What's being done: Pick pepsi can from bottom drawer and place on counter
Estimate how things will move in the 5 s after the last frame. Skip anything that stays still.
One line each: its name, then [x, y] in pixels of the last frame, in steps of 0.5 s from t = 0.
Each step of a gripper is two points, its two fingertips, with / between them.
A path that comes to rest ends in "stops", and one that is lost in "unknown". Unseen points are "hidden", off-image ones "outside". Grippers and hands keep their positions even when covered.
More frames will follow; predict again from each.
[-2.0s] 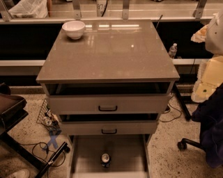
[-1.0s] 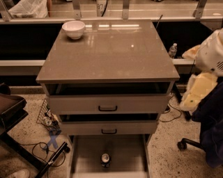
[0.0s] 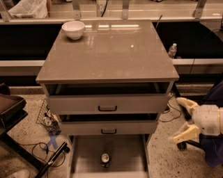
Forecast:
robot gripper: [177, 99]/[170, 140] [179, 105]/[174, 151] [179, 107]/[175, 154] [172, 111]/[166, 157] [157, 121]/[152, 164] [143, 131]/[139, 171] [133, 138]/[130, 175] [129, 138]/[125, 173] [125, 138]/[120, 171] [122, 139]/[117, 170] [116, 141]/[112, 171]

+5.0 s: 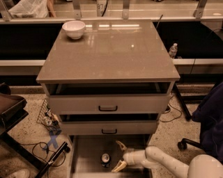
blue pepsi can: [106, 160] [106, 160] [106, 160] [106, 160] [105, 160] [104, 160] [101, 159] [98, 155] [95, 147] [92, 135] [92, 131]
robot gripper: [116, 141]/[112, 171] [113, 144]/[109, 174] [108, 147]/[105, 172] [103, 151]/[101, 168] [101, 153]/[99, 167] [99, 153]/[98, 165] [96, 152]/[95, 164] [92, 148]/[92, 161] [89, 140]/[88, 153] [87, 126]/[85, 140] [86, 122]/[84, 136]

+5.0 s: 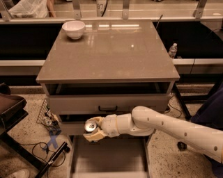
blue pepsi can: [92, 131] [93, 120] [96, 103] [101, 75] [107, 54] [108, 47] [115, 30] [127, 21] [137, 21] [136, 30] [135, 37]
robot gripper: [86, 122]/[84, 136] [88, 110]/[84, 123] [91, 91]/[85, 104] [95, 61]/[88, 74] [100, 41]/[94, 51] [101, 34]/[95, 44] [108, 17]/[104, 24] [120, 11]/[116, 16] [131, 11]/[127, 15] [131, 20]/[127, 24] [130, 28]/[126, 32]

